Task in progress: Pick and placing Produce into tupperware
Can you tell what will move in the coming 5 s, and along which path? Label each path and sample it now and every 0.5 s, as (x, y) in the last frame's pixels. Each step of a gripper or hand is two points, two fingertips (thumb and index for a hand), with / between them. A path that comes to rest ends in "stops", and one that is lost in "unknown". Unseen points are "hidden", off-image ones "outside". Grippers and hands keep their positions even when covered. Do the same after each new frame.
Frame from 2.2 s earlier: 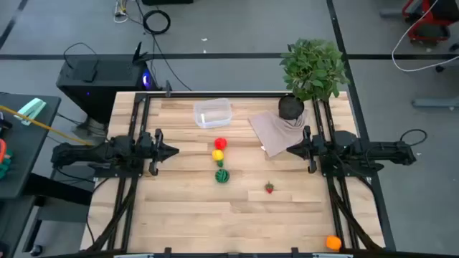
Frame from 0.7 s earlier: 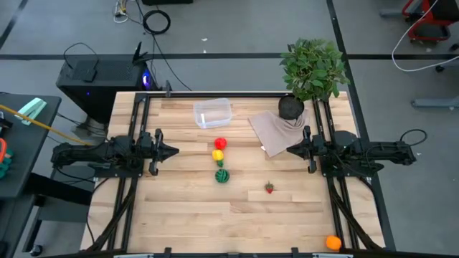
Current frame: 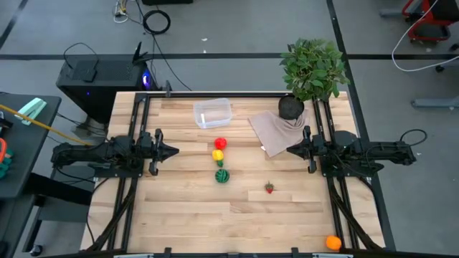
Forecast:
robot's left gripper: (179, 151)/(179, 152) (179, 151)/(179, 152) (179, 151)/(179, 152) (179, 151)/(179, 152) (179, 151)/(179, 152) (179, 151)/(179, 152) (179, 151)/(179, 152) (179, 151)/(179, 152) (179, 151)/(179, 152) (178, 144)/(178, 144) (174, 133)/(174, 134)
robot's right gripper: (286, 150)/(286, 149) (286, 150)/(286, 149) (286, 150)/(286, 149) (286, 150)/(286, 149) (286, 150)/(286, 149) (286, 150)/(286, 149) (287, 148)/(287, 147) (288, 143)/(288, 142) (288, 144)/(287, 143) (287, 140)/(287, 138) (292, 131)/(292, 130)

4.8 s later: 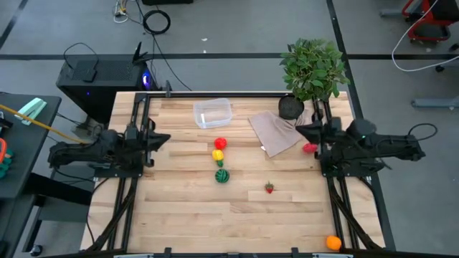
robot's left gripper: (171, 136)/(171, 136) (188, 131)/(188, 131) (208, 137)/(208, 138) (217, 167)/(218, 171) (226, 167)/(226, 176) (226, 174)/(226, 182) (226, 168)/(225, 184) (225, 164)/(227, 180) (224, 165)/(232, 181) (218, 169)/(230, 182) (215, 174)/(231, 182)
robot's right gripper: (295, 128)/(295, 127) (288, 126)/(288, 125) (295, 127)/(294, 126) (296, 137)/(296, 136) (300, 147)/(299, 145) (299, 146)/(298, 145) (297, 147)/(296, 146) (297, 148)/(296, 145) (297, 148)/(294, 141) (294, 149)/(292, 142) (291, 150)/(289, 143)

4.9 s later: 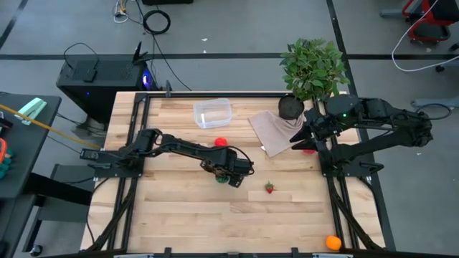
green toy watermelon: (222, 176) (223, 178) (223, 181) (224, 183) (227, 183) (234, 172) (227, 153) (220, 131) (211, 122) (205, 115) (204, 108)
robot's left gripper: (215, 172)/(230, 181) (217, 175)/(234, 181) (219, 177)/(232, 182) (219, 179)/(231, 184) (221, 179)/(233, 184) (234, 168)/(245, 176) (221, 145)/(232, 155) (218, 127)/(229, 136) (208, 107)/(219, 114) (201, 112)/(211, 120) (201, 103)/(210, 112)
robot's right gripper: (291, 150)/(289, 143) (290, 150)/(288, 143) (290, 150)/(288, 144) (295, 155)/(293, 149) (296, 155)/(294, 149) (298, 152)/(297, 146) (297, 152)/(294, 144) (294, 158)/(291, 149) (287, 158)/(285, 149) (279, 163)/(278, 154) (276, 165)/(275, 156)

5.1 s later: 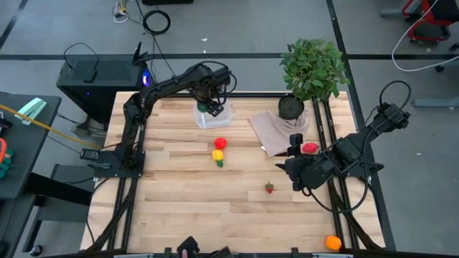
green toy watermelon: (203, 106) (202, 106) (205, 105) (205, 109) (202, 116) (204, 119) stops
human hand: (179, 257)/(185, 250) (181, 252)/(194, 245) (184, 249)/(197, 243) (185, 250)/(197, 245) (181, 253)/(194, 248) (179, 254)/(192, 249) outside outside outside outside outside
robot's left gripper: (201, 102)/(210, 111) (204, 102)/(208, 114) (205, 101)/(208, 112) (207, 107)/(210, 118) (204, 112)/(207, 123) (203, 110)/(207, 124) (201, 106)/(206, 119) (207, 132)/(218, 144) (209, 145)/(223, 154) (218, 154)/(232, 160) (218, 159)/(232, 163)
robot's right gripper: (276, 164)/(275, 156) (276, 165)/(275, 156) (276, 165)/(275, 156) (276, 165)/(275, 156) (276, 165)/(275, 156) (276, 165)/(275, 156) (276, 165)/(275, 156) (276, 165)/(275, 156) (280, 178)/(279, 170) (277, 187)/(276, 179) (277, 188)/(276, 180)

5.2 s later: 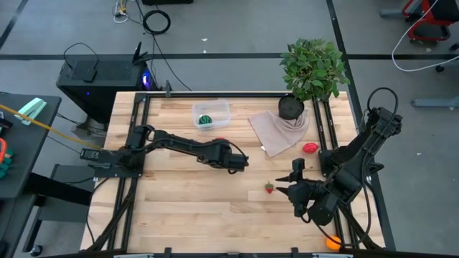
yellow toy pineapple: hidden hidden hidden (218, 158) (218, 158) (218, 158) (219, 160) (221, 154) (219, 141) (208, 120) (202, 111)
robot's left gripper: (215, 159)/(229, 162) (209, 154)/(226, 156) (209, 153)/(226, 153) (210, 155)/(226, 155) (211, 155)/(226, 155) (213, 154)/(223, 154) (215, 154)/(225, 156) (223, 150)/(234, 153) (219, 132)/(229, 138) (208, 113)/(218, 119) (199, 104)/(208, 109)
robot's right gripper: (277, 188)/(276, 180) (277, 188)/(276, 180) (277, 188)/(276, 180) (277, 187)/(276, 180) (277, 187)/(276, 180) (277, 188)/(276, 180) (277, 187)/(276, 180) (277, 187)/(276, 180) (276, 183)/(276, 176) (270, 163)/(273, 156) (267, 159)/(270, 152)

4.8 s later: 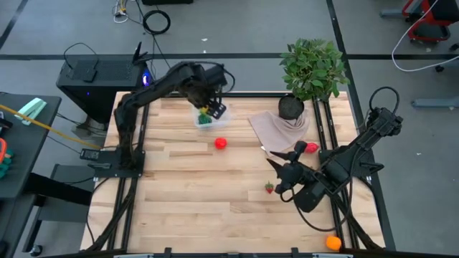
human hand: outside (166, 257)/(170, 251) (170, 252)/(175, 246) (176, 246)/(184, 237) (177, 243)/(188, 233) (177, 242)/(187, 233) outside outside outside outside outside
robot's left gripper: (204, 107)/(213, 113) (199, 105)/(208, 109) (199, 103)/(204, 110) (205, 99)/(207, 108) (203, 100)/(205, 109) (203, 99)/(206, 110) (204, 99)/(208, 110) (212, 112)/(218, 123) (212, 130)/(225, 136) (209, 140)/(224, 143) (215, 141)/(232, 141)

